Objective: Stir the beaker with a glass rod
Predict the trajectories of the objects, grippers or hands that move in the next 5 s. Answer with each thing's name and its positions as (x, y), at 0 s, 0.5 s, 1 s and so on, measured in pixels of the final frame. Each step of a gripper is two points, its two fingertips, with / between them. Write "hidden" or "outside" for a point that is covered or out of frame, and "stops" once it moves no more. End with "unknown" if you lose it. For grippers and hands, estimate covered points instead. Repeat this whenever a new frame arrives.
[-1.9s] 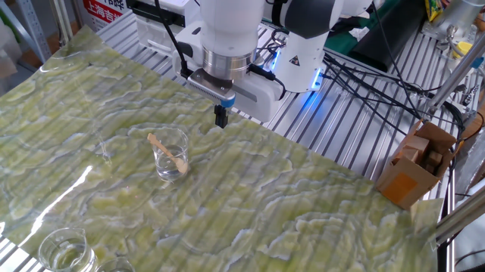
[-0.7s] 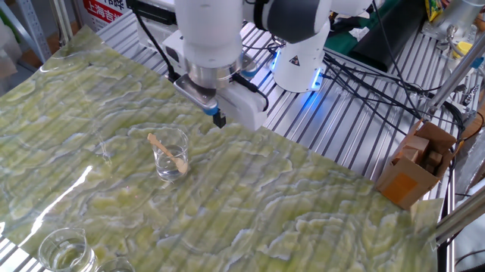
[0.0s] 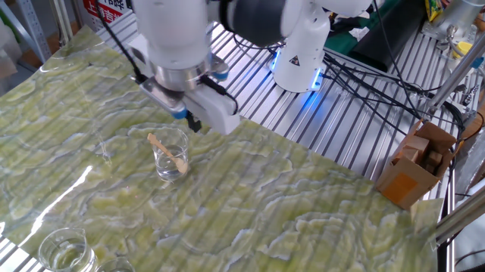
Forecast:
gripper: (198, 128)/(198, 128) (191, 128)/(191, 128) (191, 128)/(191, 128) (184, 130)/(184, 130) (163, 136)/(163, 136) (152, 142)/(152, 142) (152, 142)/(152, 142) (152, 141)/(152, 141) (147, 137)/(147, 137) (147, 136)/(147, 136) (147, 131)/(147, 131)

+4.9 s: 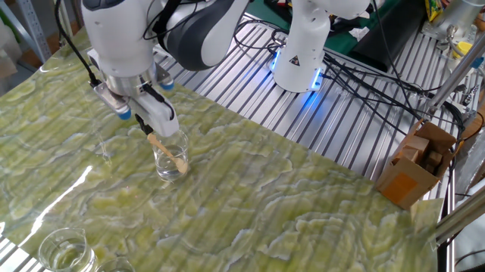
gripper: (147, 131)/(147, 131) (148, 130)/(148, 130) (149, 130)/(149, 130) (148, 131)/(148, 131) (148, 131)/(148, 131) (148, 131)/(148, 131) (138, 124)/(158, 138) (136, 124)/(163, 141) (137, 128)/(164, 145) (141, 132)/(168, 148) (141, 132)/(168, 148)

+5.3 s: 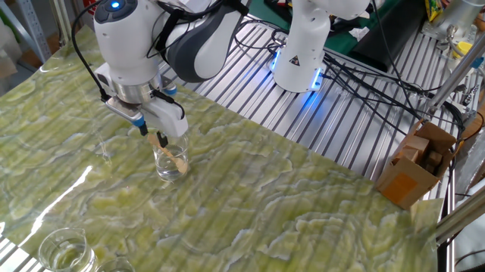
wooden stirring spoon: (168, 154) (168, 153) (167, 151) (168, 150) (173, 143) (176, 140) (175, 142) (173, 145) (164, 149) (161, 144) (167, 135)
gripper: (141, 132)/(168, 148) (141, 132)/(168, 148) (141, 132)/(168, 148) (155, 139)/(156, 139) (169, 131)/(169, 131) (174, 128)/(174, 128) (173, 131)/(174, 131) (171, 133)/(171, 133) (156, 136)/(157, 136) (161, 127)/(162, 127) (170, 120)/(171, 120)

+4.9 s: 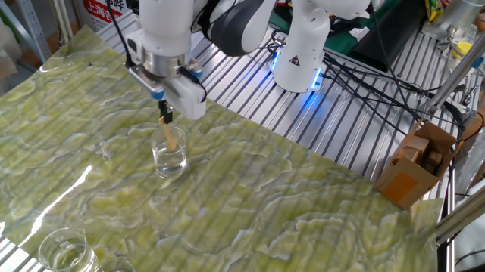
wooden stirring spoon: (167, 133) (165, 143) (163, 152) (156, 144) (169, 137) (176, 140) (168, 153) (159, 154) (156, 146) (164, 142) (171, 138)
gripper: (167, 120)/(168, 120) (179, 123)/(180, 124) (169, 140)/(169, 140) (151, 134)/(151, 135) (164, 122)/(165, 123) (179, 126)/(179, 126) (170, 138)/(171, 139) (154, 140)/(154, 140) (153, 132)/(154, 133) (169, 125)/(170, 126) (170, 125)/(171, 125)

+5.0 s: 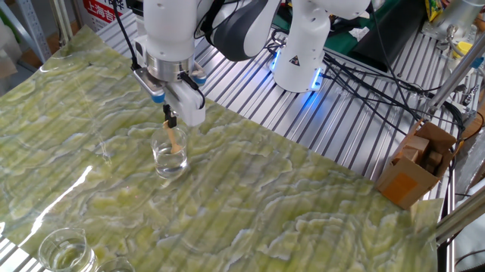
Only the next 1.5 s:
wooden stirring spoon: (171, 138) (168, 144) (166, 150) (166, 150)
gripper: (170, 125)/(171, 125) (170, 125)/(171, 125) (170, 125)/(171, 125) (161, 114)/(180, 136)

